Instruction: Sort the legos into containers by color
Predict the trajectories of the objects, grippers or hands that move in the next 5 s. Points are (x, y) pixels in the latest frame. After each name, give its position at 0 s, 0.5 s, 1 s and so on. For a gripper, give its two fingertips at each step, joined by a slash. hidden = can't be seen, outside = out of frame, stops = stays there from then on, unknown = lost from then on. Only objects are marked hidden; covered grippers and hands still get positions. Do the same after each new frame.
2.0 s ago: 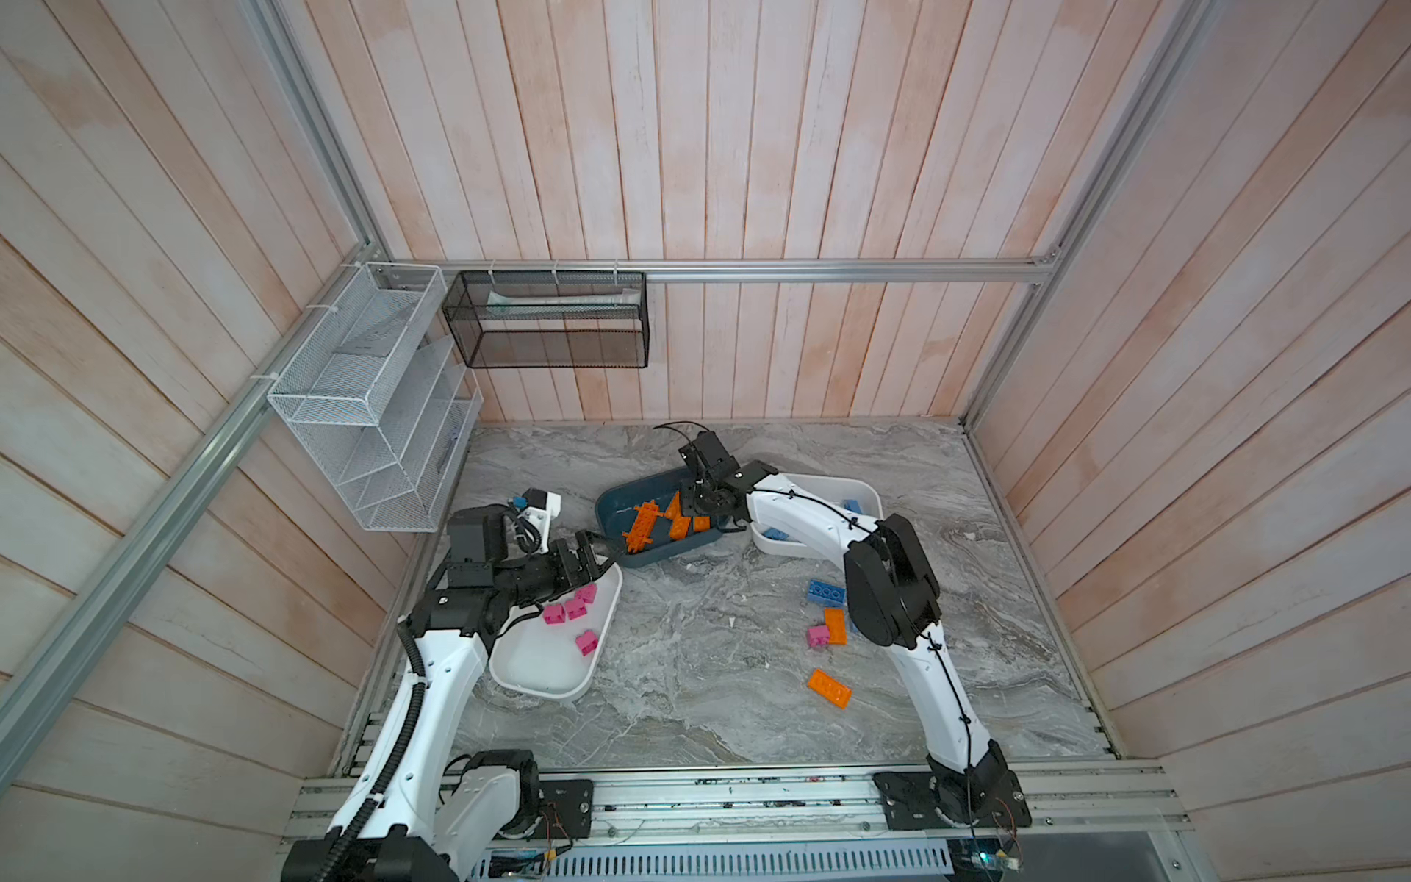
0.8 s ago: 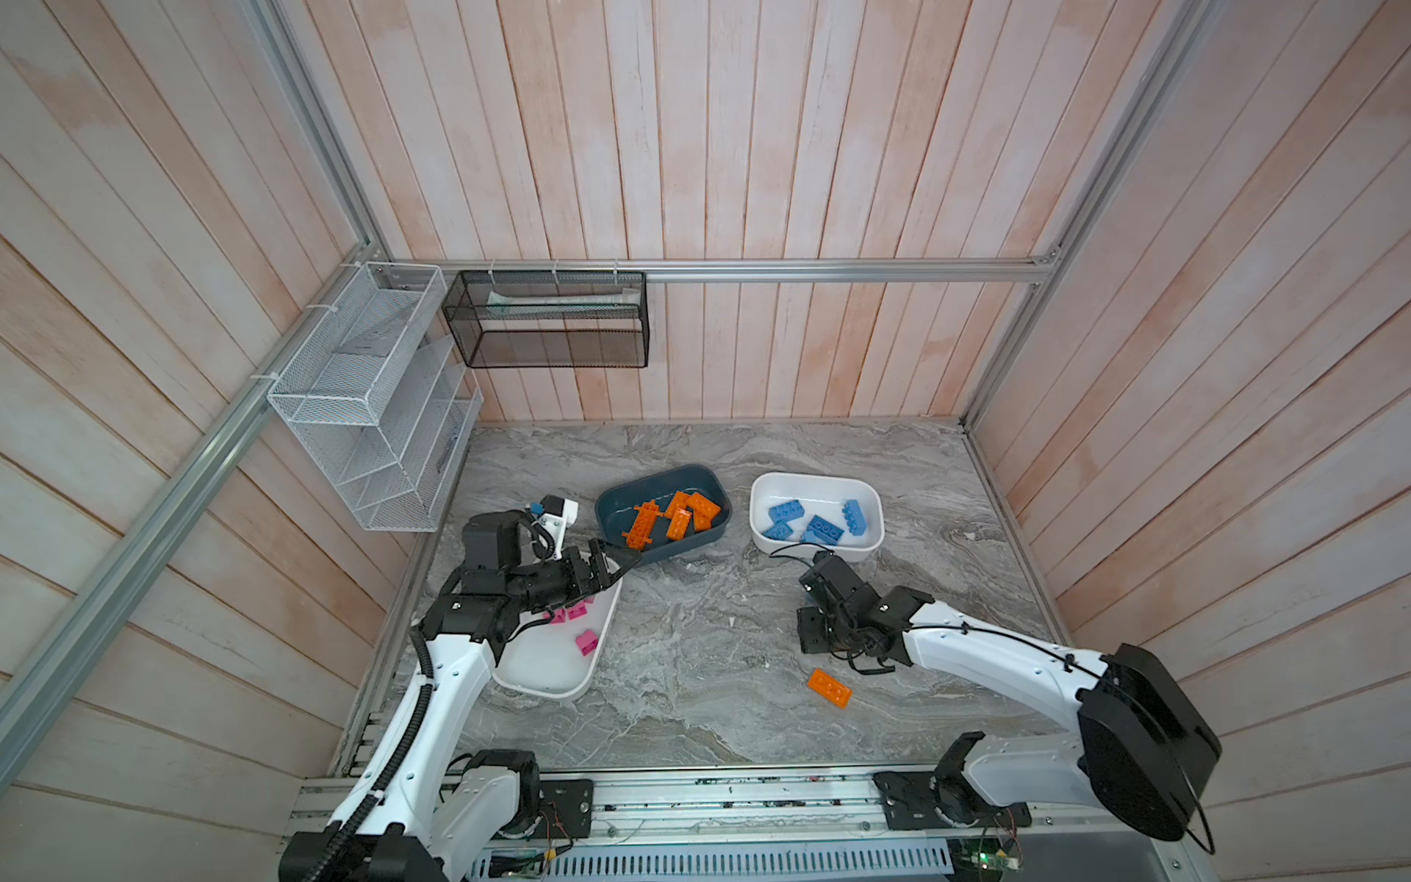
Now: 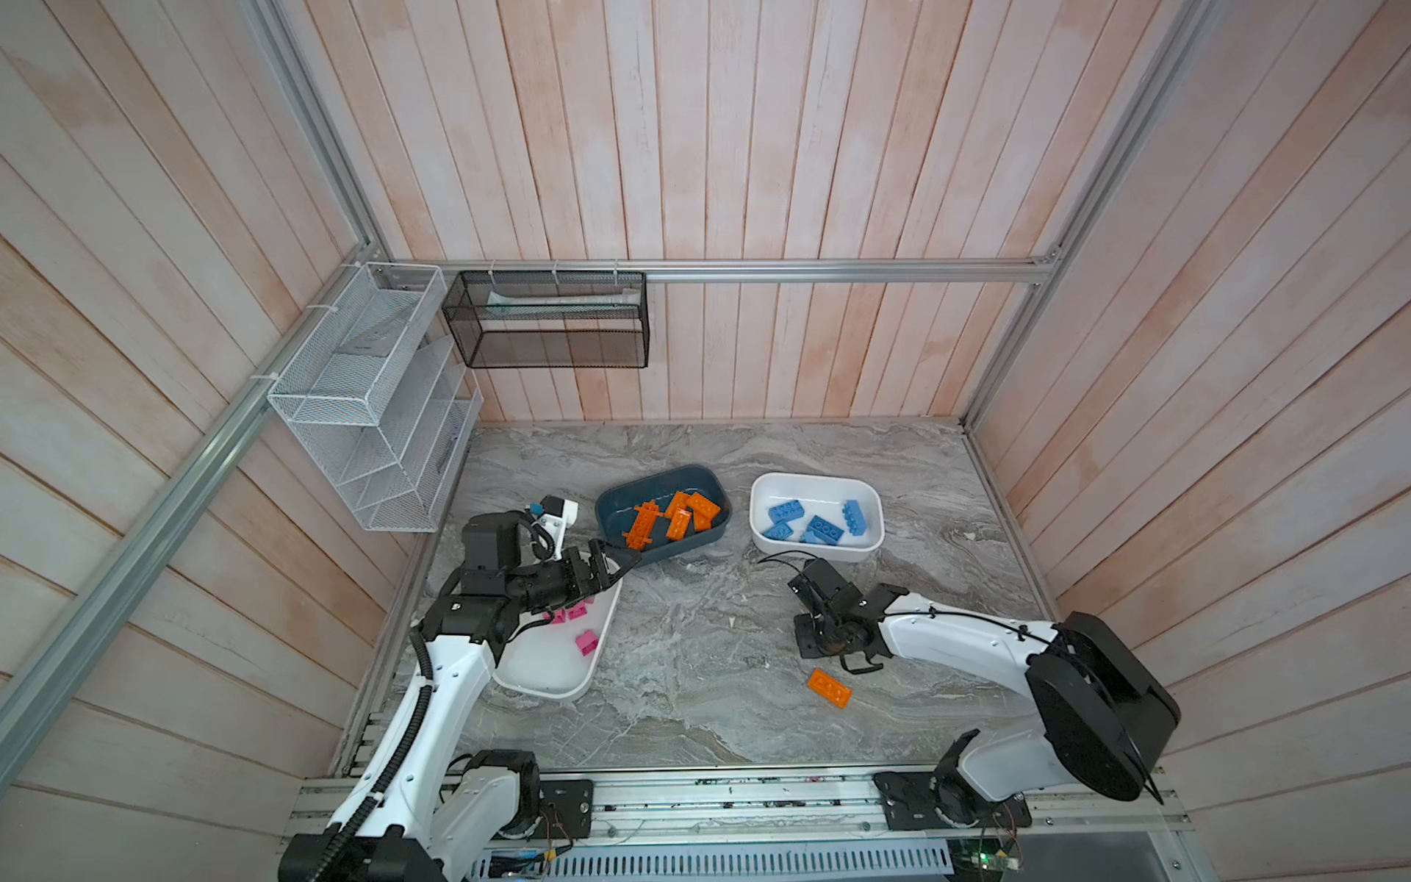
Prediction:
robot's left gripper: (610, 572)/(639, 556) (582, 564)/(617, 546) (534, 569)/(577, 543) (521, 573)/(565, 545) (539, 571)/(578, 545) (573, 569)/(608, 545) (579, 569)/(612, 546) stops
robot's right gripper: (804, 638)/(821, 636) (720, 590)/(735, 586) (582, 619)/(596, 612) (572, 604)/(597, 590) (653, 588)/(685, 574) (785, 601)/(823, 589) (813, 598)/(840, 575) (812, 602)/(828, 582) (808, 584)/(817, 572) (801, 510)/(811, 499) (811, 510)/(821, 499)

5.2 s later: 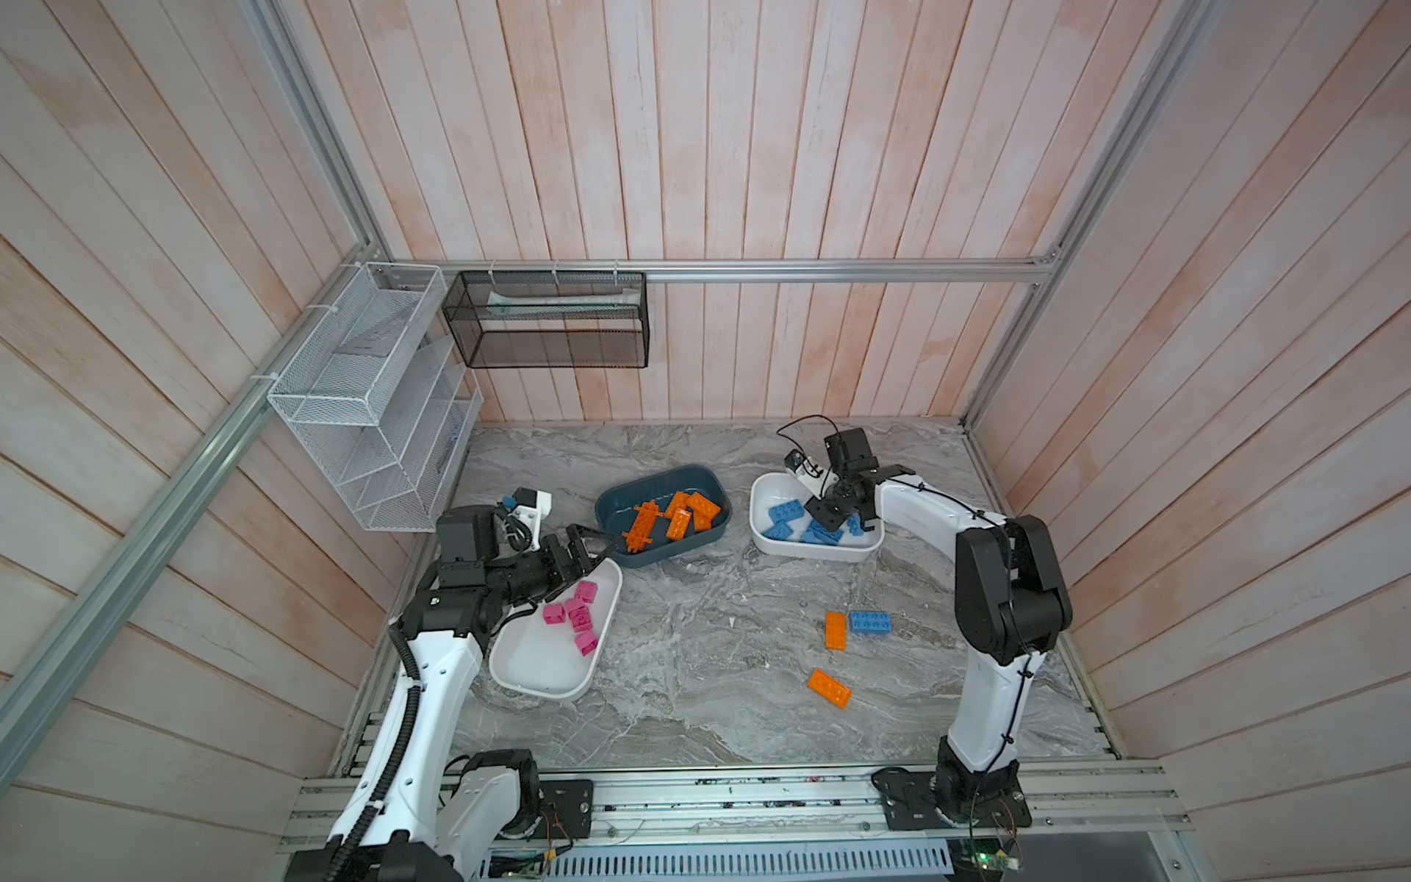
orange lego brick: (836, 631) (836, 631) hidden hidden hidden hidden hidden (661, 538) stops
robot's left gripper: (588, 563)/(618, 541) (590, 565)/(619, 542) (595, 566)/(624, 545) (595, 566)/(624, 544) (594, 568)/(624, 547) (589, 572)/(620, 550) (586, 572)/(617, 550) (589, 577)/(619, 555) (608, 583)/(634, 561) stops
robot's right gripper: (810, 513)/(826, 494) (806, 526)/(839, 515) (817, 625)/(858, 631) (818, 635)/(844, 639) (801, 605)/(817, 606) (675, 513)/(690, 510) (655, 525)/(673, 520) (708, 539)/(740, 531) (793, 661)/(831, 654) (800, 679)/(841, 673) (810, 693)/(836, 689)

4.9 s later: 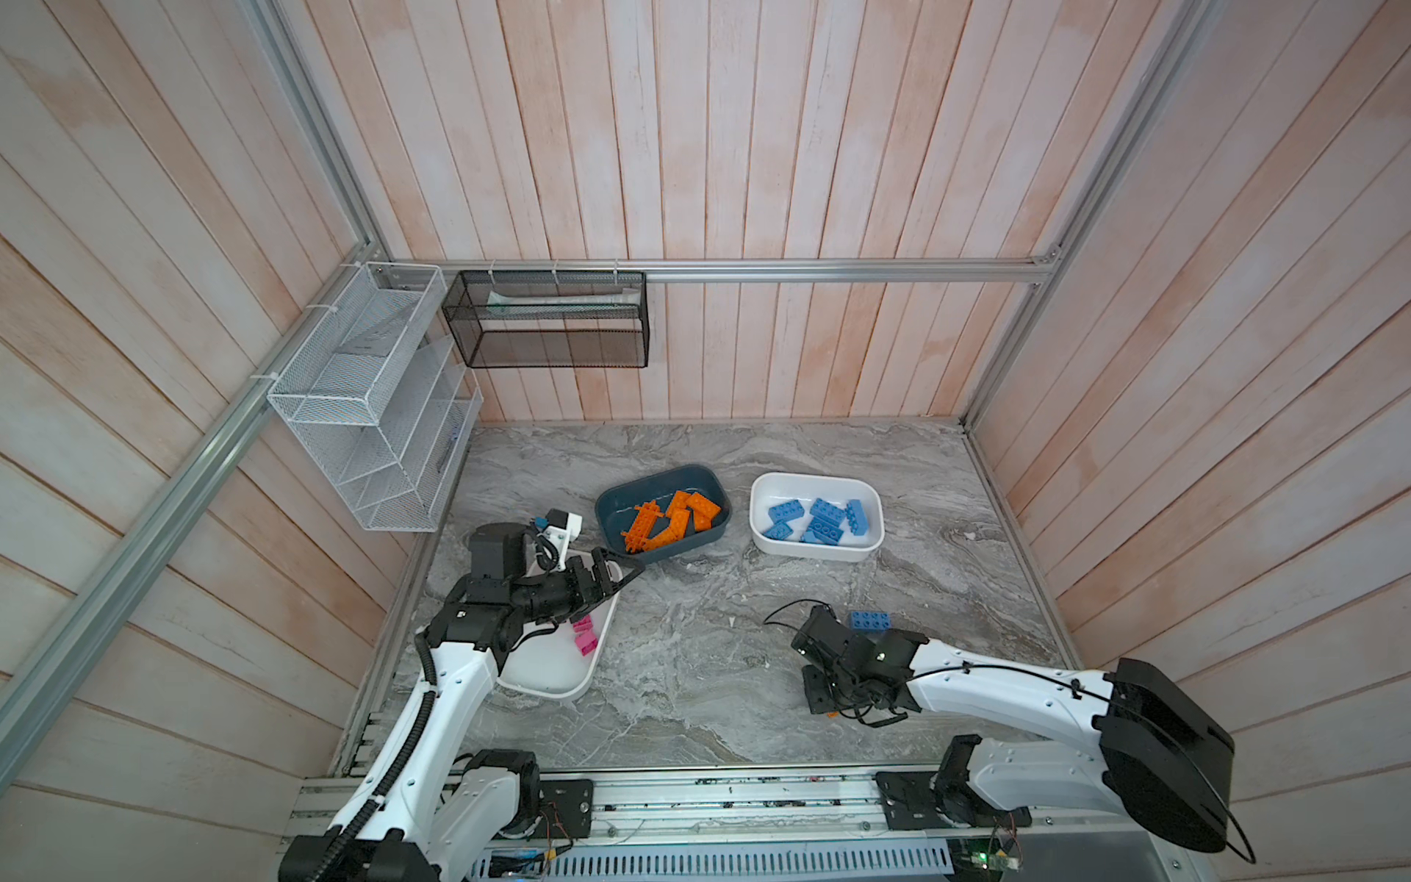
orange lego brick: (827, 697) (827, 697) hidden hidden (659, 525) stops
robot's left gripper: (615, 587)/(643, 567) (615, 588)/(644, 567) (592, 575)/(626, 552) (582, 578)/(617, 555) (585, 578)/(619, 555) (597, 574)/(629, 553) stops
robot's right gripper: (807, 692)/(836, 687) (817, 691)/(835, 688) (696, 562)/(712, 558) (648, 505)/(662, 502) (678, 525)/(708, 517) (808, 604)/(851, 613) (865, 614)/(893, 649) (860, 608)/(881, 638) (855, 597)/(875, 621) (857, 609)/(871, 619) (864, 540)/(881, 547)

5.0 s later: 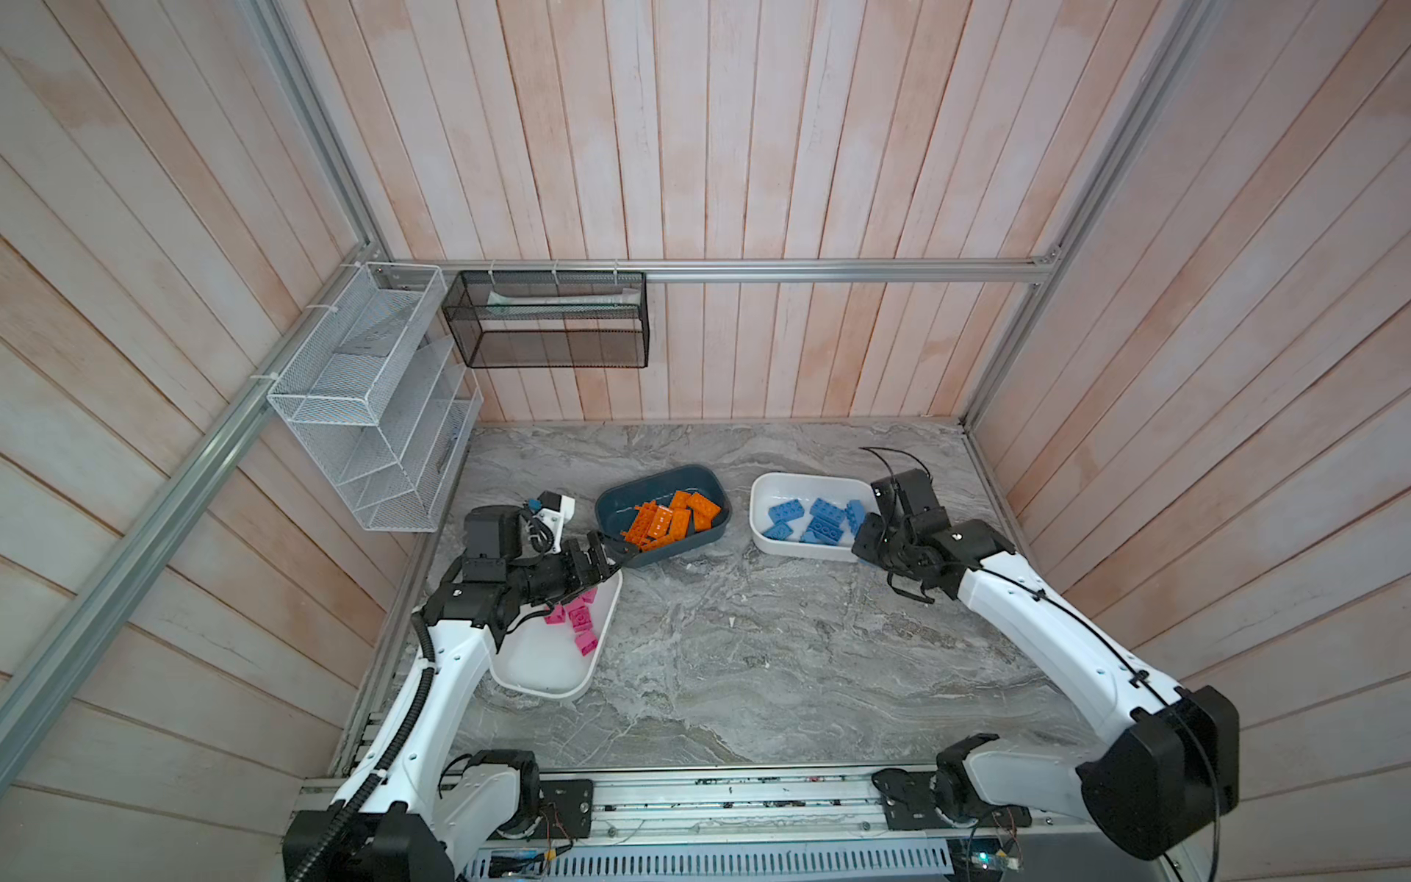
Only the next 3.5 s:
robot's left gripper: (605, 569)/(636, 550) (607, 569)/(637, 549) (602, 566)/(635, 546) (535, 524)/(583, 510) (532, 526)/(583, 527) (541, 532)/(590, 538) stops
robot's right gripper: (864, 540)/(881, 548) (798, 506)/(813, 509) (802, 494)/(840, 501) (904, 526)/(958, 539) (903, 555)/(958, 563) (885, 550)/(937, 547) (890, 535)/(943, 533) (894, 533)/(948, 535)

